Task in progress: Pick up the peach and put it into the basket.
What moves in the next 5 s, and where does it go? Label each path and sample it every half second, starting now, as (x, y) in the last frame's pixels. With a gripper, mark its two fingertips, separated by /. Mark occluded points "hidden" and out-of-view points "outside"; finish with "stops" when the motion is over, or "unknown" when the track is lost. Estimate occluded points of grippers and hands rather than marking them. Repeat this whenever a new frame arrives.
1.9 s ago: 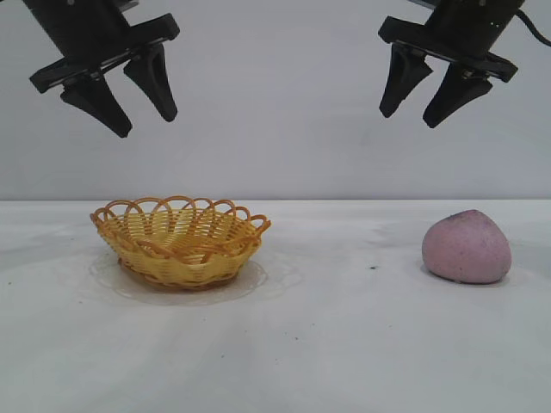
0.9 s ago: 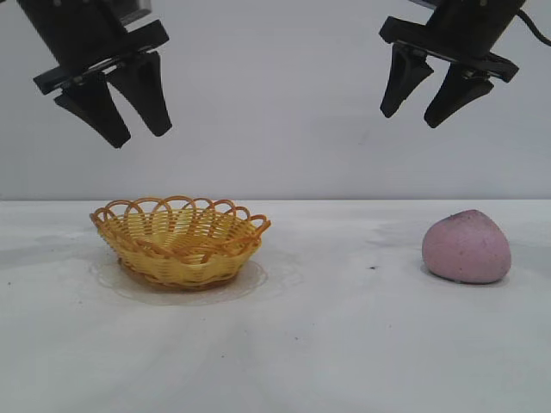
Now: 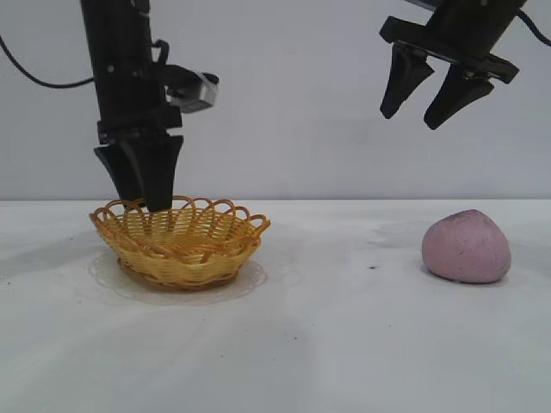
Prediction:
yellow wicker basket: (180, 242) (178, 239) (214, 183) (266, 165) (254, 226) (253, 239) (248, 239) stops
robot's left gripper: (144, 215)/(158, 216) (139, 241)/(142, 242) (155, 169)/(155, 169) (193, 171)/(193, 171) (179, 242)/(179, 242) (171, 245)/(188, 236) (139, 257)/(164, 247) (132, 184)/(177, 170) (31, 156)/(65, 160) outside outside

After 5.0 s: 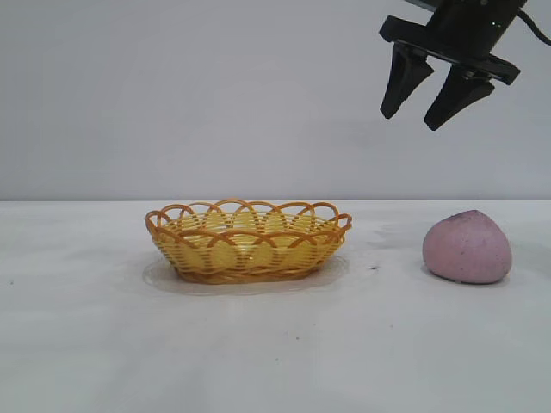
pink peach: (467, 248) (467, 248) (467, 248) (467, 248) (467, 248) (467, 248) (467, 248) (467, 248) (469, 250) (471, 242) (353, 119)
robot's right gripper: (387, 122)/(418, 132) (387, 122)/(418, 132) (388, 123)/(420, 133) (390, 124)/(421, 133) (391, 124)/(422, 133) (399, 132)/(430, 139) (434, 155)/(468, 161) (450, 168)/(480, 174) (451, 217)/(484, 219) (477, 240)/(477, 240) (352, 98)/(352, 98)

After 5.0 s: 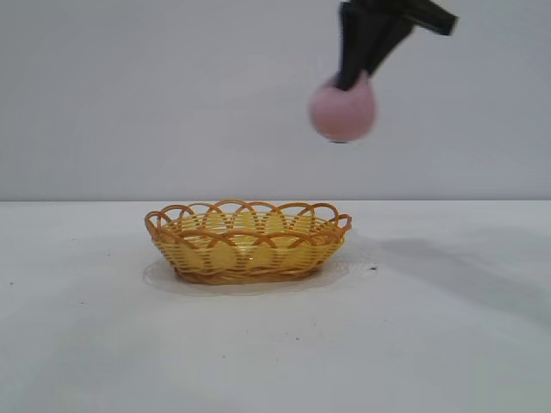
pink peach: (343, 108) (286, 182) (254, 225) stops
robot's right gripper: (339, 95)/(339, 95) (258, 188)/(258, 188) (242, 203)/(270, 208) (299, 124)/(324, 126) (419, 120)/(445, 121) (508, 110)/(537, 111) outside outside stops

